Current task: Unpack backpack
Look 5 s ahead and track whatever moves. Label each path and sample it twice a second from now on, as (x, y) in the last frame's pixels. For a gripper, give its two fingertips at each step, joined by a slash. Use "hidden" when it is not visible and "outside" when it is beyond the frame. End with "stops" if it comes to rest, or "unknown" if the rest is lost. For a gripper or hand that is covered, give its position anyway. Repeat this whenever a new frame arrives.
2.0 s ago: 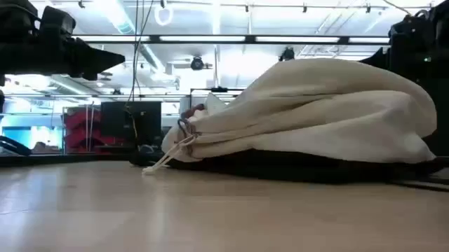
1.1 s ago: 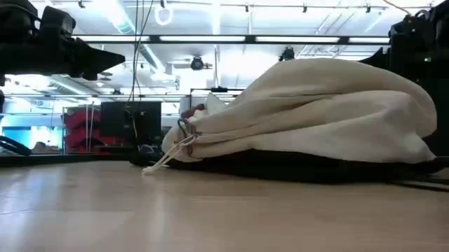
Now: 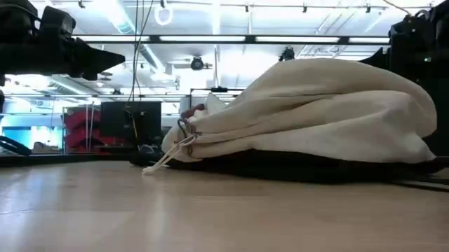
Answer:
left gripper: (126, 59)/(125, 57) (126, 59)/(125, 57) (126, 59)/(125, 57) (126, 59)/(125, 57) (126, 59)/(125, 57) (126, 59)/(125, 57) (126, 59)/(125, 57) (125, 58)/(125, 55) (124, 51)/(123, 48) (122, 44)/(122, 41) (125, 44)/(125, 41)

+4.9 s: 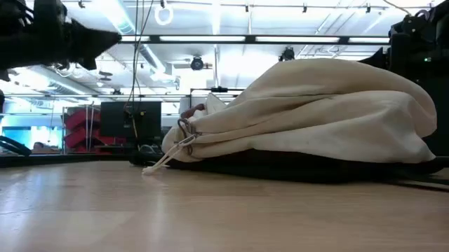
beige and black backpack: (307, 125) (307, 125) (307, 125) (307, 125) (307, 125) (307, 125) (307, 125) (308, 126) (303, 124) (302, 120) (301, 118)
left gripper: (121, 39)/(121, 36) (139, 64)/(141, 61) (157, 89)/(160, 87) (164, 90)/(170, 88) (176, 81)/(187, 76) (174, 104)/(194, 94) (169, 136)/(192, 118) (182, 148)/(192, 131) (168, 157)/(175, 143) (166, 145)/(170, 134) (177, 133)/(179, 124)
right gripper: (343, 67)/(344, 64) (343, 67)/(344, 64) (343, 67)/(344, 64) (343, 67)/(344, 64) (343, 67)/(344, 64) (343, 67)/(344, 64) (343, 67)/(344, 64) (343, 67)/(344, 64) (343, 67)/(344, 64) (345, 62)/(346, 60) (340, 53)/(341, 50)

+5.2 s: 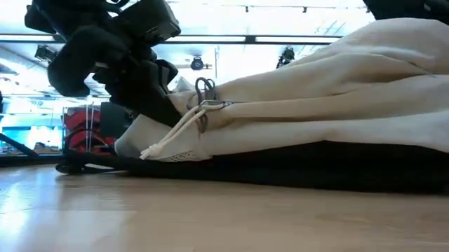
beige and black backpack: (300, 118) (300, 120) (300, 120) (300, 120) (299, 121) (294, 124) (288, 127) (288, 127) (288, 128) (286, 130) (284, 133)
left gripper: (181, 128)/(183, 120) (199, 125)/(201, 119) (204, 121)/(206, 115) (206, 118)/(209, 113) (207, 118)/(209, 112) (197, 125)/(200, 119) (188, 132)/(191, 127) (197, 125)/(201, 119) (200, 123)/(204, 118) (203, 121)/(206, 116) (206, 119)/(208, 113)
right gripper: (338, 49)/(339, 46) outside (215, 43)/(219, 36) (232, 107)/(222, 93) (239, 110)/(231, 97) (246, 101)/(242, 93) (263, 97)/(258, 91) (261, 106)/(258, 101) (282, 120)/(277, 114) (286, 130)/(280, 125) (283, 139)/(277, 134)

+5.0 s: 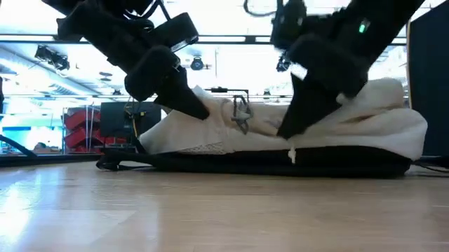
beige and black backpack: (284, 133) (277, 135) (272, 136) (269, 137) (267, 138) (242, 137) (205, 125) (210, 121) (228, 123) (233, 124) (232, 125)
left gripper: (206, 119)/(208, 113) (205, 117)/(210, 111) (217, 87)/(227, 79) (230, 117)/(238, 107) (241, 148)/(244, 139) (206, 147)/(210, 141) (138, 132)/(142, 125) (96, 130)/(102, 125) (132, 131)/(136, 126) (148, 129)/(152, 123) (153, 128)/(157, 122)
right gripper: (283, 139)/(277, 134) (289, 149)/(282, 144) (282, 148)/(276, 144) (280, 149)/(274, 145) (281, 151)/(274, 147) (353, 137)/(347, 134) (375, 100)/(370, 98) (365, 114)/(361, 112) (327, 107)/(323, 105) (289, 58)/(284, 55) (286, 66)/(280, 63)

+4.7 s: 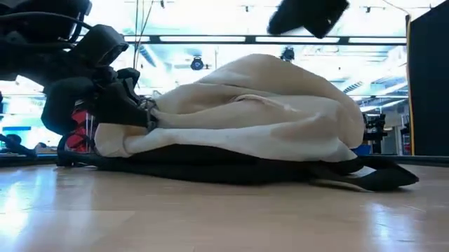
beige and black backpack: (234, 124) (231, 125) (228, 126) (223, 126) (221, 125) (221, 125) (221, 125) (221, 127) (221, 130) (220, 133) (213, 123)
left gripper: (152, 128)/(156, 122) (153, 129)/(157, 122) (153, 129)/(157, 122) (153, 129)/(157, 122) (154, 125)/(158, 118) (156, 99)/(163, 92) (161, 72)/(180, 61) (181, 83)/(199, 73) (204, 103)/(216, 95) (228, 123)/(234, 117) (200, 107)/(205, 100)
right gripper: (274, 34)/(268, 31) (295, 88)/(287, 84) (299, 121)/(292, 117) (286, 123)/(278, 119) (283, 127)/(275, 123) (284, 129)/(277, 125) (284, 130)/(277, 125) (286, 137)/(279, 132) (290, 145)/(282, 140) (293, 154)/(284, 148) (312, 140)/(304, 136)

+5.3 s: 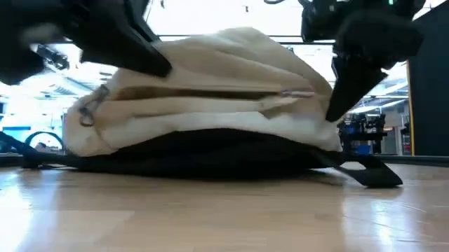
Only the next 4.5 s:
beige and black backpack: (202, 107) (167, 98) (165, 110) (190, 116) (221, 118) (232, 119) (233, 120) (234, 120) (214, 109) (194, 97)
left gripper: (166, 76)/(171, 68) (116, 52)/(120, 39) (99, 85)/(102, 75) (101, 114)/(103, 104) (125, 117)/(128, 108) (156, 101)/(160, 88) (188, 82)/(194, 59) (220, 62)/(229, 31) (198, 50)/(206, 28) (176, 39)/(184, 26)
right gripper: (332, 122)/(326, 119) (347, 119)/(341, 117) (350, 111)/(344, 109) (327, 56)/(321, 51) (297, 54)/(291, 48) (282, 72)/(276, 64) (275, 78)/(269, 70) (269, 85)/(262, 76) (287, 90)/(281, 82) (304, 95)/(299, 89)

